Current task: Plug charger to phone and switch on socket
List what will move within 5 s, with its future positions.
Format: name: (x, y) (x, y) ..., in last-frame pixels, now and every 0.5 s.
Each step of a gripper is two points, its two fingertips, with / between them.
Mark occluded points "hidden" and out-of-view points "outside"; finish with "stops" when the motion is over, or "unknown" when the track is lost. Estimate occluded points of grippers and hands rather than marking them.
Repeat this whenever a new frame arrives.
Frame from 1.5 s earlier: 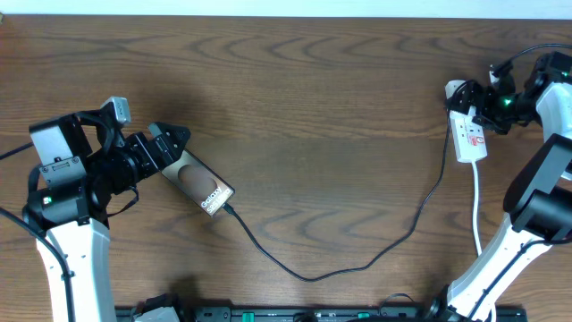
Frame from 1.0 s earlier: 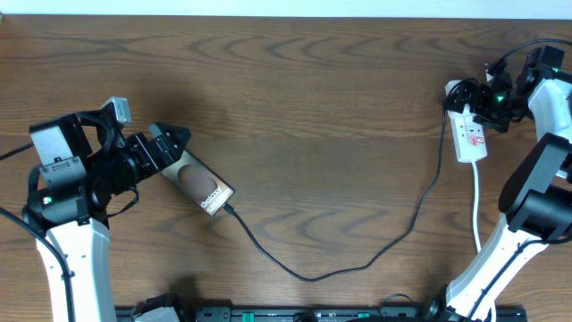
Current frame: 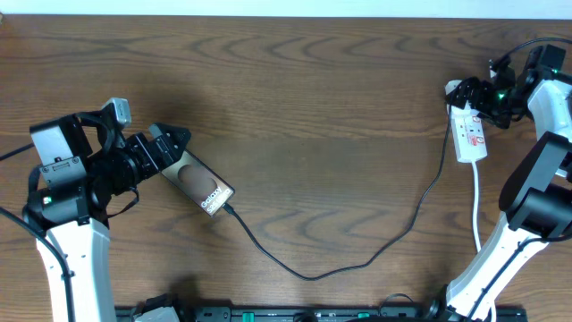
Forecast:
black charging cable: (385, 248) (386, 248) (386, 248) (386, 248) (387, 247) (401, 224) (405, 208) (405, 217) (402, 239) stops
robot's right gripper: (447, 99)/(476, 114) (446, 102)/(475, 118) (446, 101)/(475, 118) (446, 100)/(473, 117) (445, 103)/(471, 123) (479, 105)/(518, 129) (493, 104)/(536, 129) (492, 108)/(536, 133) (493, 121)/(538, 145) (497, 108)/(540, 133) (498, 84)/(539, 110)

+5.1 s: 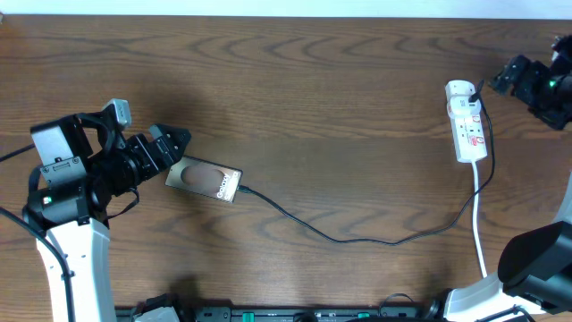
robot's left gripper: (160, 150)/(189, 134) (160, 150)/(189, 134) (160, 150)/(189, 134) (160, 151)/(189, 134) (163, 161)/(201, 151) (152, 164)/(197, 167) (164, 181)/(205, 184) stops

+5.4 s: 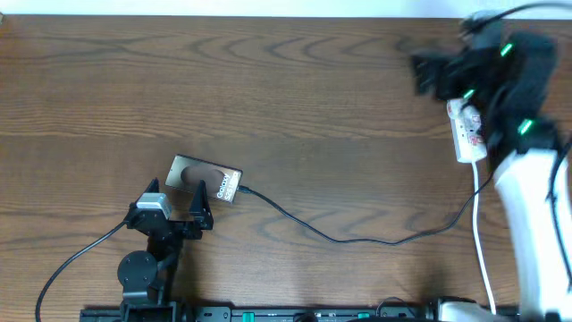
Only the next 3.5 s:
robot's right gripper: (408, 61)/(455, 54) (395, 153)/(445, 138) (393, 187)/(441, 175) (395, 189)/(445, 178) (405, 186)/(455, 179) stops

